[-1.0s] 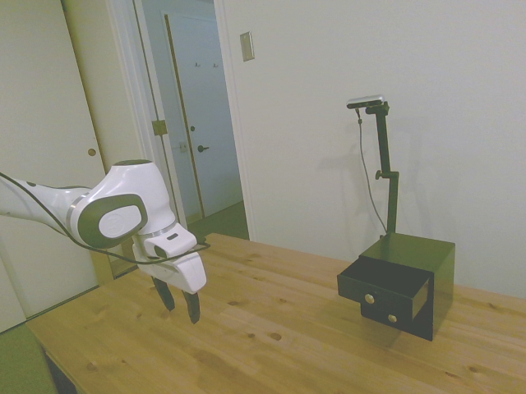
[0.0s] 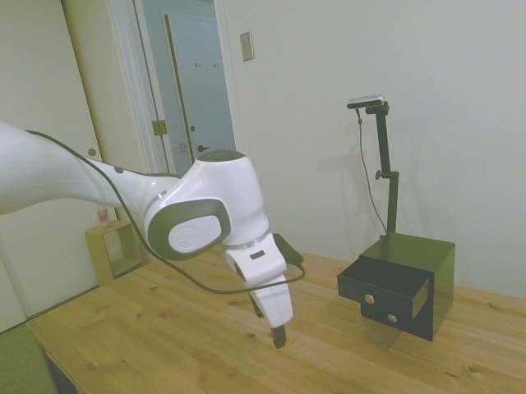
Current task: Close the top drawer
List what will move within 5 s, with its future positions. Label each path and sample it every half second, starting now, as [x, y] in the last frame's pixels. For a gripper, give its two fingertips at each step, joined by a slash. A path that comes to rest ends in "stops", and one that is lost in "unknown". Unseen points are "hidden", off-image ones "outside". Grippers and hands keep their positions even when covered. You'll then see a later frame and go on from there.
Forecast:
black drawer with metal knob: [385, 286] [385, 286] [385, 286] [385, 286] [385, 286] [387, 284] [393, 278] [400, 270] [404, 267] stops
gripper: [279, 342]/[262, 314] [348, 332]/[324, 306] [360, 313]/[333, 293] [358, 318]/[335, 301] [348, 310]/[339, 303] [351, 299]/[351, 299] [366, 287]/[366, 287] [377, 276]/[377, 276] [384, 272]/[384, 272] [376, 273]/[376, 273] [327, 253]/[327, 253]

